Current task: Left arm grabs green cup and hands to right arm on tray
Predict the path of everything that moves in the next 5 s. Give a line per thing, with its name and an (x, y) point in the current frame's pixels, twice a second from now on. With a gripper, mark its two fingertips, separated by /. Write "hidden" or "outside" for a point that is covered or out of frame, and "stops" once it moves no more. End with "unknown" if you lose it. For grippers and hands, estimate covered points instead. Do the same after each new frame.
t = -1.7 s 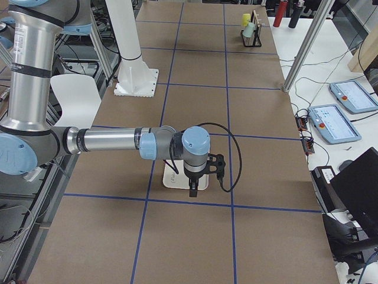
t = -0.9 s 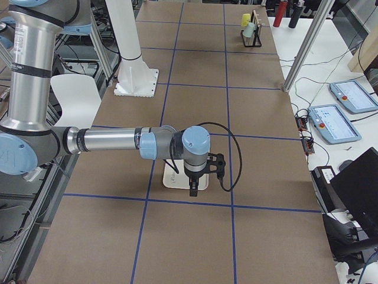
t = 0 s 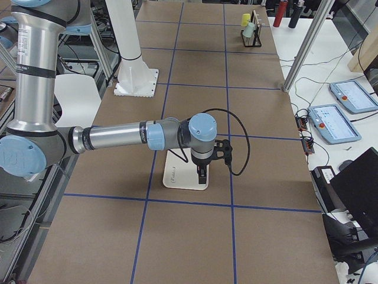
robot's left gripper: outside/(233, 0) (236, 2)/(237, 8) (240, 4)/(244, 9) (242, 13)/(245, 19) (244, 20)/(247, 26) (245, 21)/(248, 27) (246, 22)/(249, 29) (247, 23)/(250, 30) stops
robot's right gripper: (201, 160)/(202, 180) (219, 152)/(222, 171) (245, 140)/(249, 158) (257, 131)/(261, 147) (261, 124)/(263, 140) (261, 119)/(263, 135) stops

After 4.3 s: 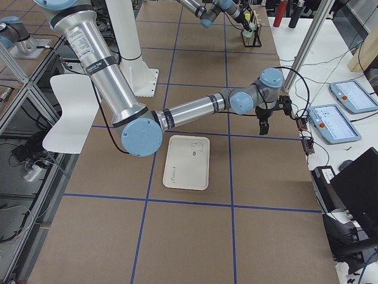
pale green cup: (249, 30) (249, 30) (249, 30) (249, 29) (251, 26) (253, 22) (254, 14) (256, 7) (256, 6) (255, 6) (248, 9)
robot's left gripper: (248, 24)/(251, 31) (248, 25)/(251, 31) (249, 26)/(251, 31) (249, 25)/(251, 30) (251, 23)/(253, 27) (252, 18)/(254, 23) (253, 9)/(255, 14) (256, 1)/(258, 6) (256, 0)/(259, 3) (254, 4)/(258, 3) (251, 8)/(257, 3)
robot's right gripper: (259, 118)/(262, 134) (259, 118)/(261, 133) (259, 118)/(261, 133) (259, 118)/(261, 133) (259, 118)/(261, 133) (258, 118)/(261, 133) (259, 118)/(261, 133) (261, 113)/(263, 128) (263, 99)/(262, 115) (261, 83)/(258, 99) (256, 63)/(251, 80)

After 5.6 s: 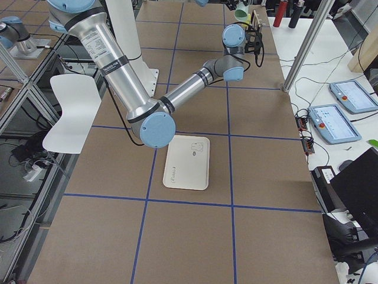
pale green cup: (241, 12) (236, 12) (230, 12) (225, 14) (220, 16) (216, 18) (214, 20) stops
robot's left gripper: (239, 13)/(246, 6) (232, 14)/(240, 5) (226, 15)/(235, 7) (222, 18)/(231, 11) (217, 21)/(226, 14) (212, 23)/(222, 16) (210, 25)/(220, 18) (210, 26)/(220, 19) (210, 27)/(220, 19) (210, 27)/(220, 20) (207, 28)/(221, 18)
robot's right gripper: (242, 40)/(240, 58) (231, 31)/(230, 49) (222, 23)/(223, 42) (216, 19)/(217, 36) (215, 21)/(217, 35) (216, 22)/(217, 35) (216, 24)/(217, 34) (215, 25)/(216, 34) (214, 27)/(215, 33) (215, 29)/(215, 31) (215, 30)/(215, 31)

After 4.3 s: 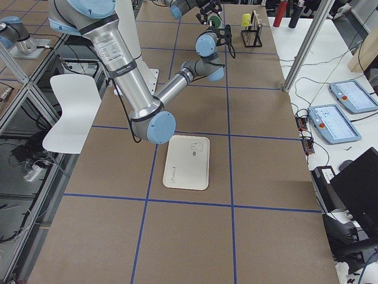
pale green cup: (214, 20) (214, 21) (213, 23) (225, 31) (241, 50) (255, 74) (245, 94) (230, 114) (216, 134) (203, 141) (191, 147)
robot's left gripper: (210, 27)/(220, 20) (209, 28)/(220, 19) (207, 28)/(221, 18) (208, 29)/(221, 18) (210, 30)/(221, 18) (216, 31)/(223, 22) (226, 21)/(230, 18) (231, 12)/(234, 13) (232, 6)/(234, 10) (229, 5)/(231, 10) (228, 4)/(229, 10)
robot's right gripper: (214, 28)/(215, 32) (215, 29)/(215, 31) (215, 31)/(215, 32) (226, 36)/(226, 37) (247, 53)/(247, 53) (256, 78)/(256, 78) (256, 106)/(256, 107) (243, 130)/(243, 131) (220, 136)/(220, 136) (203, 143)/(203, 143) (194, 150)/(194, 151)

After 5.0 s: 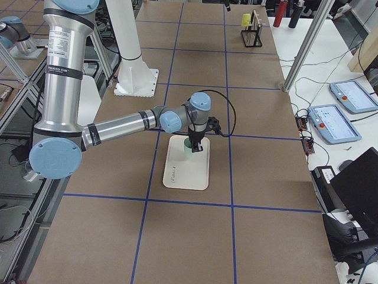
pale green cup: (191, 147) (191, 150) (190, 153) (190, 155) (190, 155) (190, 155) (190, 155) hidden hidden hidden hidden
robot's left gripper: (228, 4)/(229, 10) (227, 4)/(229, 10) (227, 4)/(229, 11) (227, 4)/(228, 10) outside/(227, 0) outside outside stops
robot's right gripper: (194, 150)/(194, 151) (194, 157)/(195, 157) (194, 155)/(195, 157) (192, 145)/(198, 157) (199, 141)/(204, 157) (208, 142)/(212, 160) (215, 147)/(220, 165) (211, 165)/(217, 184) (200, 178)/(203, 199) (196, 181)/(197, 202) (197, 180)/(198, 201)

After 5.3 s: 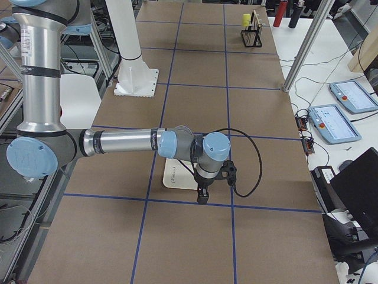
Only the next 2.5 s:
robot's right gripper: (198, 179)/(200, 200) (199, 178)/(201, 198) (200, 175)/(202, 196) (203, 173)/(205, 193) stops

